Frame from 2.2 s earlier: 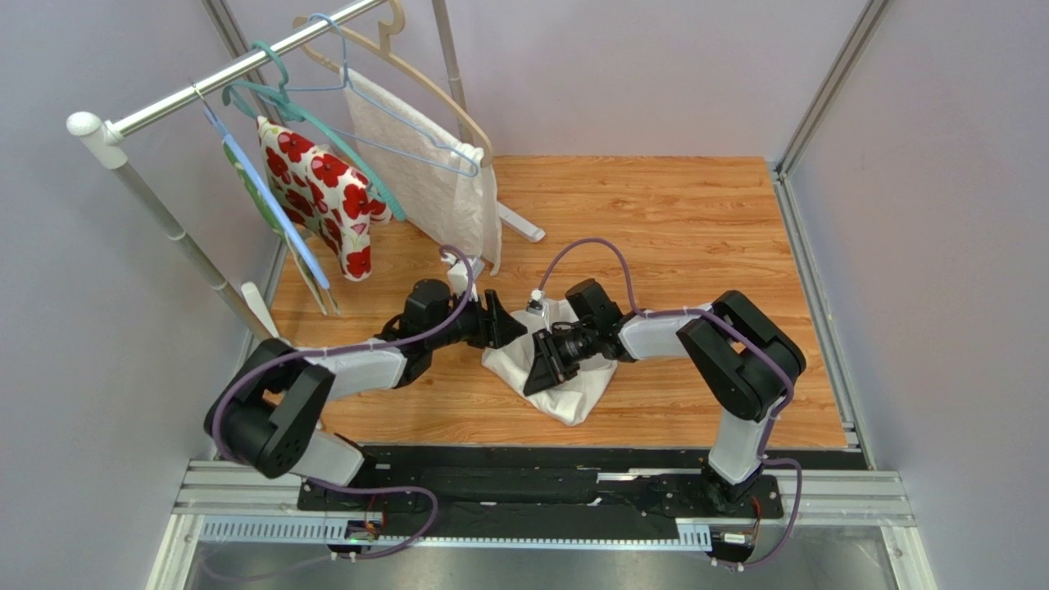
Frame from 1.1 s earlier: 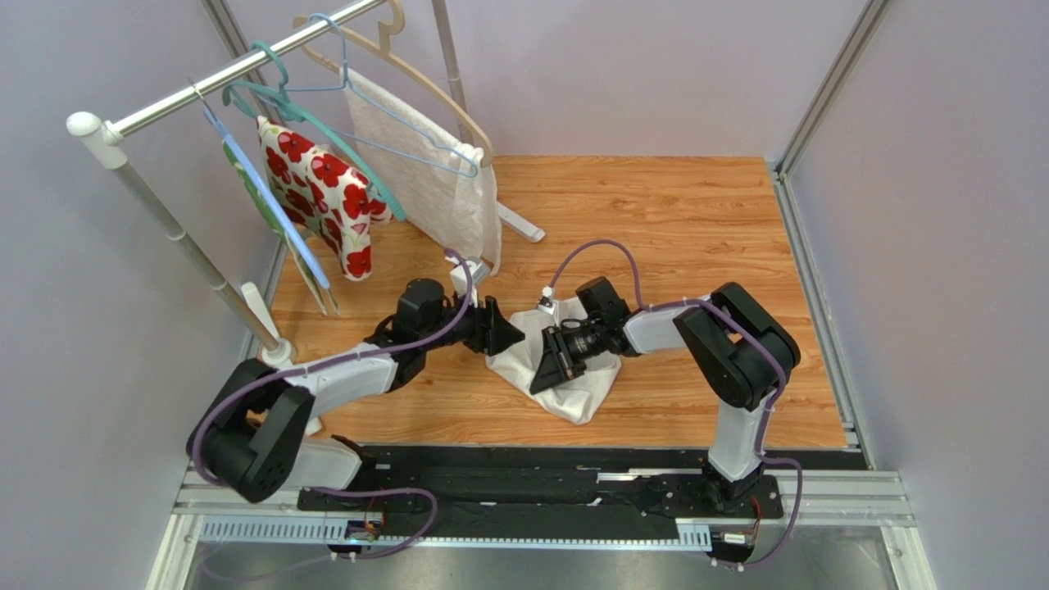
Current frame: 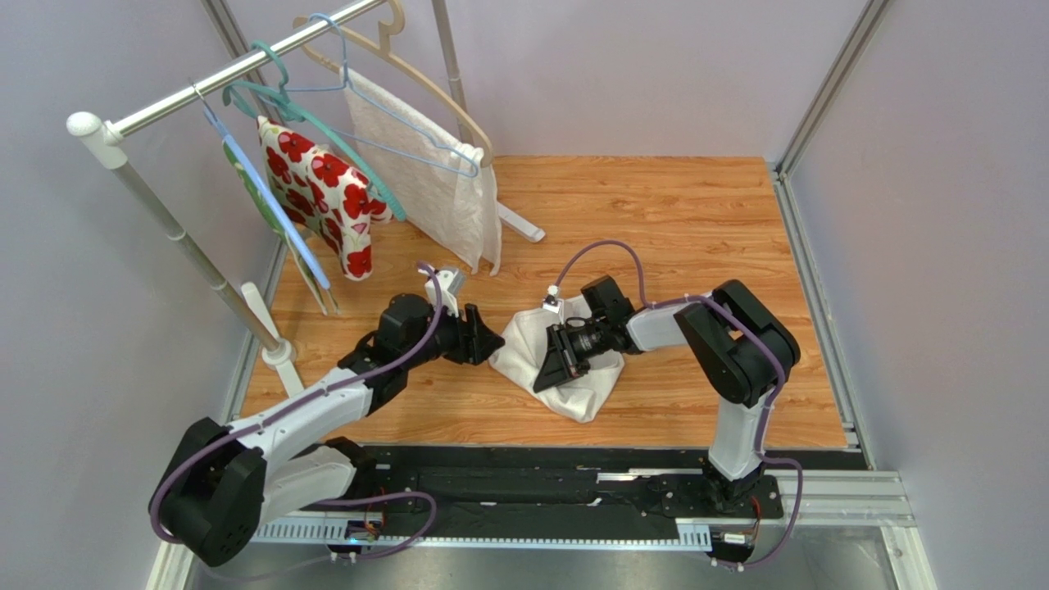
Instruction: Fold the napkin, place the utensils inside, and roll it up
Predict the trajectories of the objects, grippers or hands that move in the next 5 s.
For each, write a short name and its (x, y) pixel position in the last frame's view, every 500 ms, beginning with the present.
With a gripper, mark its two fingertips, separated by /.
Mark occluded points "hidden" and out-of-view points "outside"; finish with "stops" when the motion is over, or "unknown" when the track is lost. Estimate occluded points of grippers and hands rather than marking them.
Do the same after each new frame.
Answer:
robot's left gripper: (485, 335)/(504, 341) (507, 365)/(522, 364) (516, 360)/(529, 355) (496, 342)/(516, 341) (494, 343)/(515, 345) (492, 337)/(514, 335) (497, 332)/(518, 330) (509, 341)/(510, 341) stops
robot's right gripper: (536, 387)/(538, 387) (536, 387)/(539, 387) (537, 386)/(539, 386) (537, 386)/(540, 386) (537, 386)/(540, 386) (537, 386)/(540, 386) (537, 386)/(540, 386) (537, 386)/(540, 386) (549, 377)/(562, 375) (560, 360)/(577, 350) (564, 396)/(583, 383)

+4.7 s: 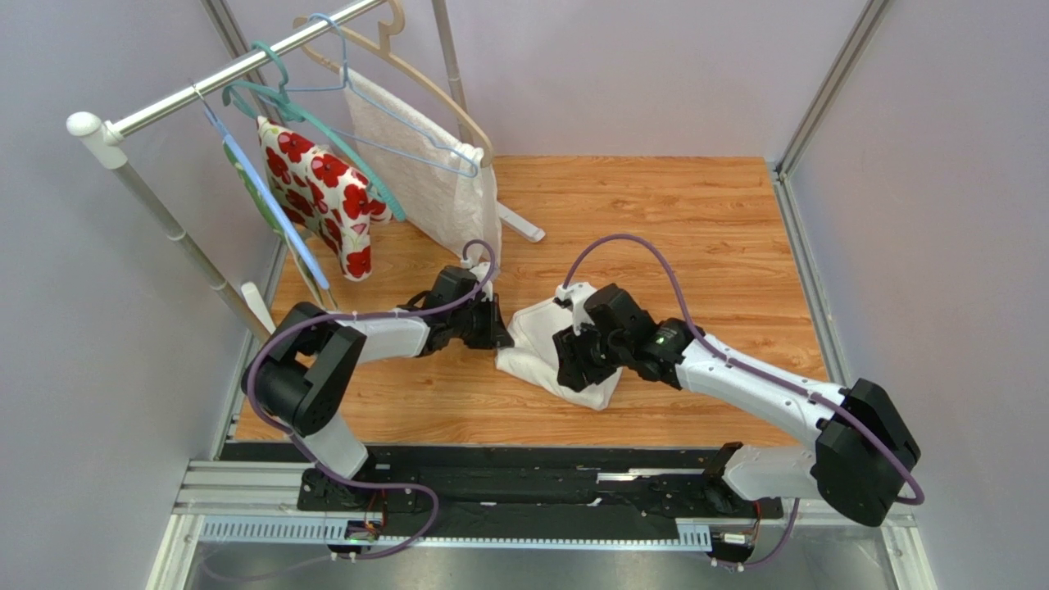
robot's left gripper: (512, 342)/(512, 342) (513, 341)/(513, 341) (513, 340)/(513, 340) (512, 337)/(512, 337) (513, 333)/(513, 333) (513, 332)/(513, 332) (514, 328)/(514, 328) (514, 328)/(514, 328) (514, 328)/(514, 328) (493, 312)/(515, 314) (498, 331)/(512, 333)
robot's right gripper: (560, 381)/(577, 369) (569, 400)/(588, 386) (580, 401)/(594, 392) (577, 403)/(581, 401) (576, 395)/(580, 395) (575, 391)/(579, 391) (579, 379)/(597, 378) (550, 366)/(560, 361) (562, 362)/(564, 360) stops

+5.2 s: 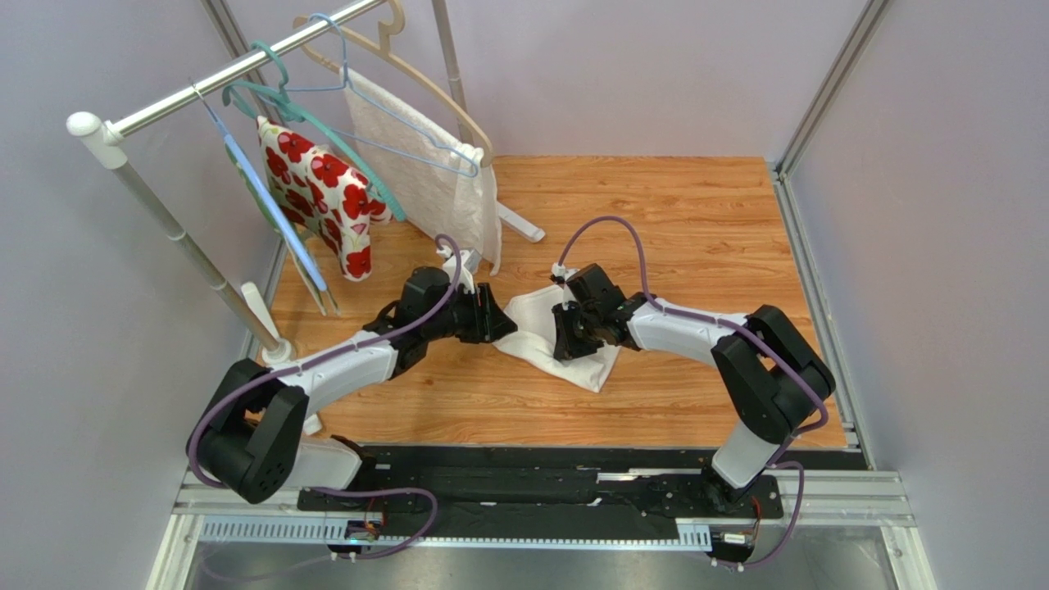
robot's left gripper: (502, 325)/(515, 326) (516, 331)/(528, 330) (517, 330)/(529, 330) (519, 328)/(531, 329) (519, 328)/(532, 329) (497, 303)/(519, 304) (475, 330)/(498, 329) (487, 324)/(509, 320) (502, 321)/(509, 320) (503, 327)/(503, 327) (501, 332)/(501, 332)
robot's right gripper: (556, 357)/(558, 357) (554, 357)/(555, 356) (554, 358)/(562, 355) (538, 374)/(568, 350) (547, 370)/(561, 358) (541, 373)/(544, 370) (538, 378)/(540, 377) (537, 377)/(539, 377) (537, 377)/(538, 377) (537, 375)/(550, 371) (517, 377)/(534, 358)

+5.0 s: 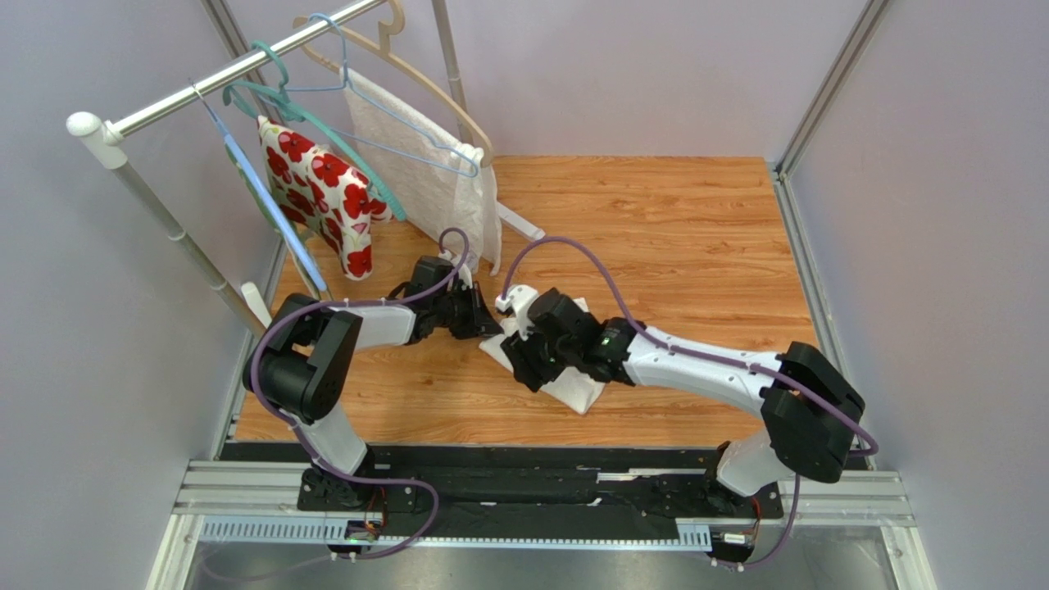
robot's left gripper: (501, 332)/(501, 332) (501, 332)/(501, 332) (500, 332)/(500, 332) (470, 314)/(490, 312) (478, 327)/(497, 327) (500, 315)/(517, 317) (517, 317)/(524, 318) (529, 315)/(529, 315) (529, 318)/(529, 318) (529, 317)/(530, 318) (514, 305)/(531, 307)
robot's right gripper: (519, 375)/(536, 357) (524, 383)/(538, 365) (529, 372)/(538, 362) (530, 371)/(535, 366) (538, 360)/(543, 360) (554, 350)/(556, 351) (554, 351)/(556, 352) (563, 338)/(581, 338) (541, 362)/(565, 344) (548, 365)/(569, 348) (558, 356)/(569, 348)

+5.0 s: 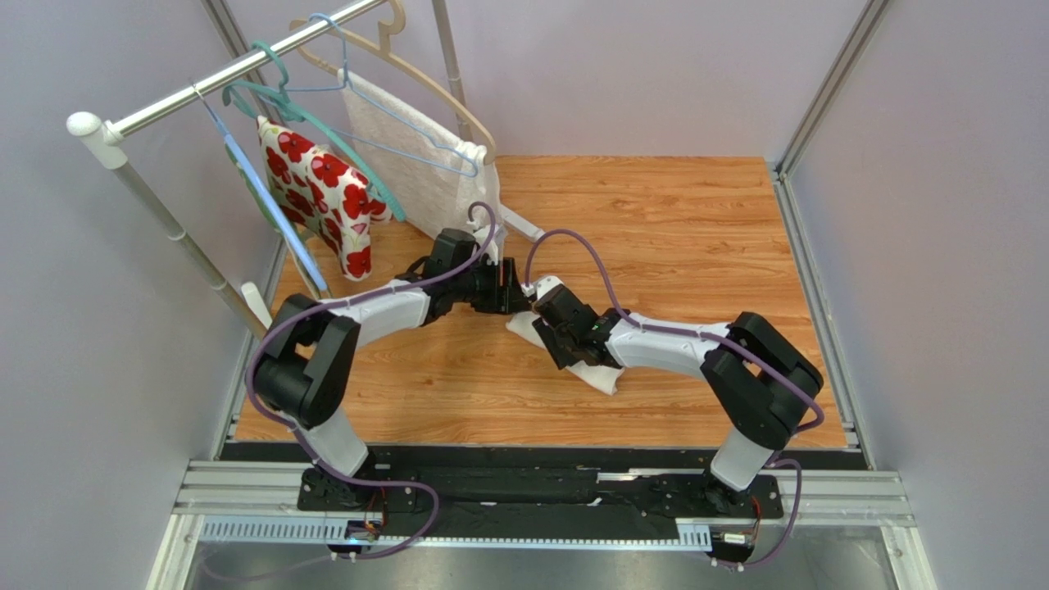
robot's left gripper: (514, 305)/(531, 307) (491, 320)/(510, 322) (499, 320)/(517, 323) (516, 326)/(516, 326) (522, 321)/(522, 321) (525, 319)/(525, 319) (525, 320)/(525, 320) (516, 322)/(529, 321) (503, 302)/(526, 303) (504, 311)/(526, 312) (519, 319)/(519, 319)
robot's right gripper: (558, 356)/(569, 348) (549, 364)/(557, 359) (545, 365)/(552, 364) (542, 364)/(549, 364) (547, 332)/(567, 324) (536, 370)/(555, 350) (544, 368)/(561, 351) (553, 362)/(567, 349) (550, 355)/(557, 350) (538, 357)/(543, 356) (535, 355)/(548, 354)

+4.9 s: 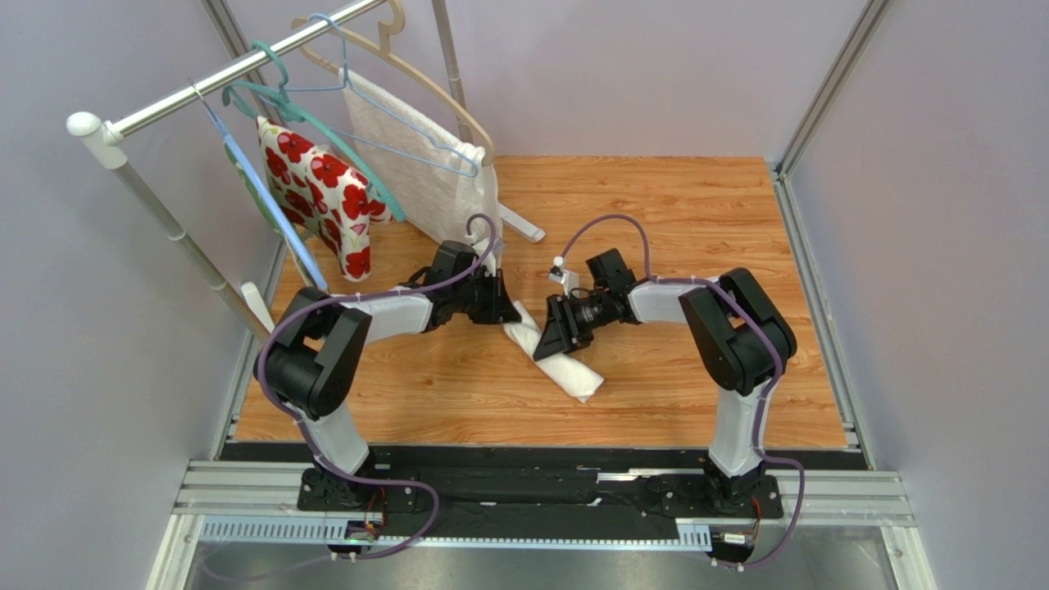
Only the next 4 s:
white cloth napkin: (554, 352) (556, 352) (556, 352) (562, 346) (566, 342) (589, 327) (625, 295) stops
robot's left gripper: (519, 318)/(519, 318) (524, 316)/(524, 316) (527, 315)/(527, 315) (522, 312)/(533, 311) (511, 299)/(531, 297) (507, 311)/(528, 309) (492, 324)/(513, 326) (453, 327)/(477, 332) (395, 320)/(431, 332)
robot's right gripper: (535, 356)/(545, 356) (542, 332)/(565, 320) (535, 360)/(554, 342) (539, 355)/(557, 340) (549, 343)/(558, 338) (569, 326)/(579, 325) (619, 286)/(630, 288) (616, 284)/(647, 288) (665, 268)/(704, 272)

